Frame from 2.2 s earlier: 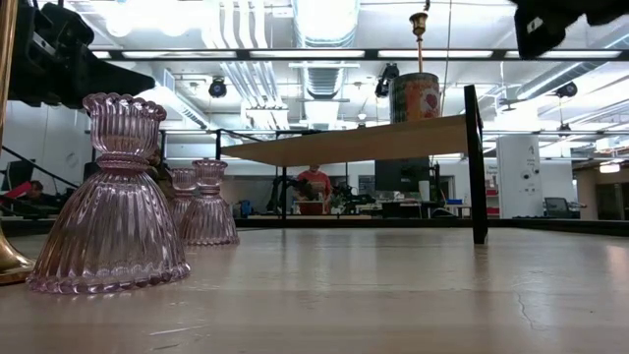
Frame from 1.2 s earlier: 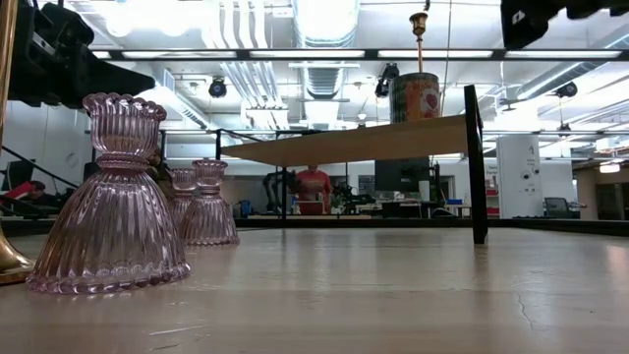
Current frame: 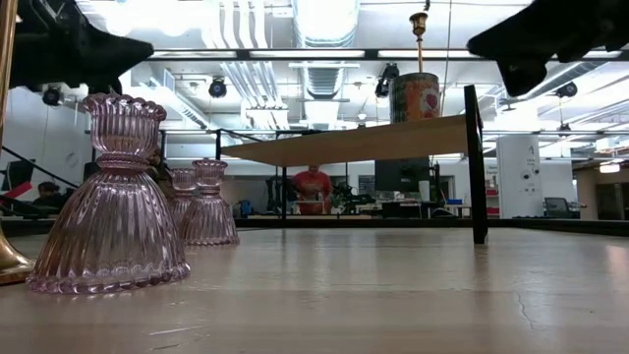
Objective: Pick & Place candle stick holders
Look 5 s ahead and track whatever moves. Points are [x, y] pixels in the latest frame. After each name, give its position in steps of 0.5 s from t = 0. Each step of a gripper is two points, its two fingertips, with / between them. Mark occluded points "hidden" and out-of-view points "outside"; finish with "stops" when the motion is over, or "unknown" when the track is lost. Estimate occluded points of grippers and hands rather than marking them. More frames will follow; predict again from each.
pink glass candle holder: [209, 204] [209, 204] [209, 204] [209, 204] [213, 205] [216, 206] [226, 203] [236, 200] [246, 197] [245, 191] [261, 168]
robot's left gripper: [153, 55]/[153, 55] [169, 73]/[166, 65] [204, 105]/[199, 93] [219, 148]/[212, 150] [222, 175]/[217, 180] [220, 175]/[219, 176] [240, 144]/[240, 145] [240, 143]/[240, 143] [236, 146]/[236, 146] [238, 140]/[238, 140] [252, 115]/[252, 115]
robot's right gripper: [466, 49]/[466, 49] outside [489, 33]/[489, 33] [489, 47]/[489, 47] [489, 45]/[488, 45] [489, 45]/[488, 45] [489, 45]/[488, 45] stops

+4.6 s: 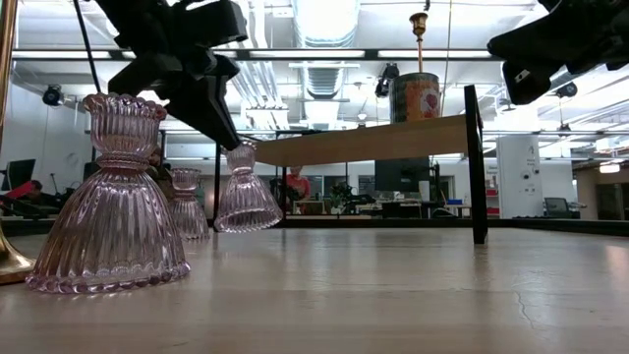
pink glass candle holder: [246, 190] [265, 162] [287, 127] [308, 92] [326, 76] [345, 89] [379, 97] [396, 89] [403, 88] [406, 91] [405, 98]
robot's left gripper: [239, 138]/[238, 138] [254, 111]/[254, 111] [271, 81]/[271, 81] [289, 44]/[289, 44] [304, 24]/[304, 24] [332, 51]/[331, 51] [368, 56]/[368, 56] [378, 50]/[378, 50] [384, 46]/[384, 46] [392, 59]/[392, 60] [393, 56]/[393, 59]

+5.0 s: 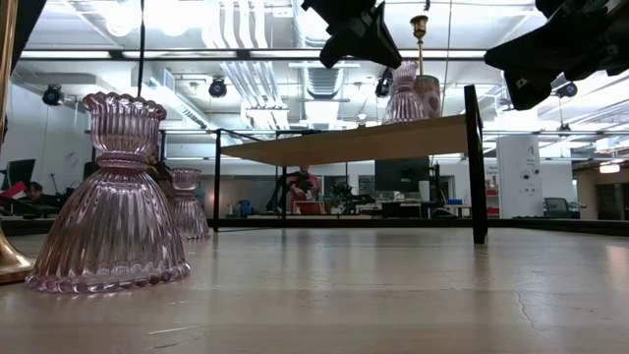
robot's left gripper: [393, 56]/[393, 59] [385, 51]/[385, 61] [363, 56]/[362, 71] [276, 42]/[271, 45] [164, 82]/[157, 80] [122, 113]/[115, 109] [123, 59]/[105, 40] [68, 38]/outside outside outside outside

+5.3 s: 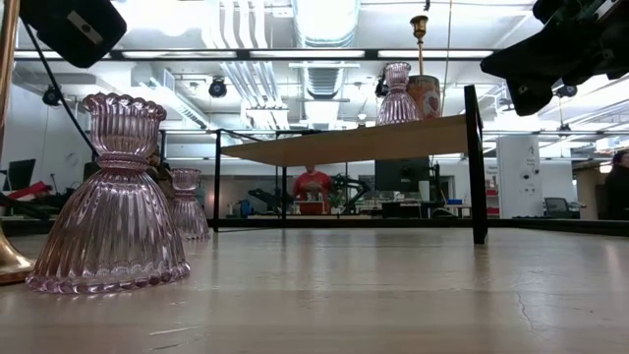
tall brass candlestick: [5, 157] [3, 161] [1, 165] [0, 167] [0, 167] [0, 167] [0, 147] [63, 102] [199, 59] [302, 47] [354, 77]
robot's left gripper: outside outside outside outside outside outside outside outside outside outside [350, 45]/[351, 44]
robot's right gripper: [481, 66]/[481, 66] [481, 66]/[481, 66] [481, 68]/[481, 68] [482, 68]/[481, 68] [482, 68]/[482, 68] [480, 71]/[480, 71] [480, 72]/[480, 72] [481, 76]/[481, 76] [481, 78]/[481, 78] [481, 77]/[481, 77] [483, 82]/[483, 83]

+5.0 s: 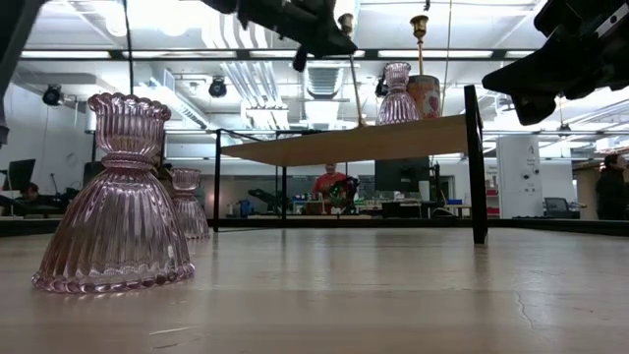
tall brass candlestick: [354, 77] [363, 86] stops
robot's left gripper: [350, 45]/[351, 44] [360, 61]/[361, 60] [359, 60]/[360, 59] [356, 59]/[357, 58] [353, 67]/[358, 62] [322, 65]/[327, 57] [271, 10]/[270, 7] [199, 2]/[198, 1] [183, 4]/[182, 3] [134, 8]/[133, 7] [110, 15]/[109, 14]
robot's right gripper: [483, 82]/[483, 83] [484, 87]/[484, 87] [484, 88]/[484, 88] [484, 88]/[484, 88] [482, 90]/[482, 90] [483, 92]/[483, 92] [483, 94]/[483, 94] [481, 93]/[481, 93] [479, 94]/[479, 94] [481, 102]/[481, 102] [480, 103]/[480, 103]

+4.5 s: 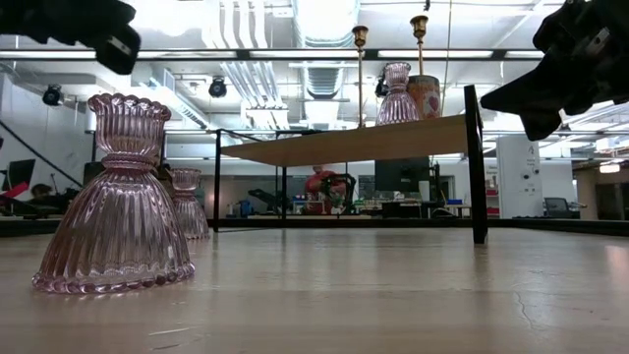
robot's left gripper: [134, 8]/[133, 7] [110, 15]/[109, 14] [120, 26]/[119, 25] [128, 28]/[127, 27] [145, 50]/[141, 44] [147, 48]/[143, 42] [148, 65]/[143, 56] [99, 141]/[82, 133] [100, 168]/[85, 167] [118, 165]/[101, 170] [140, 156]/[124, 158]

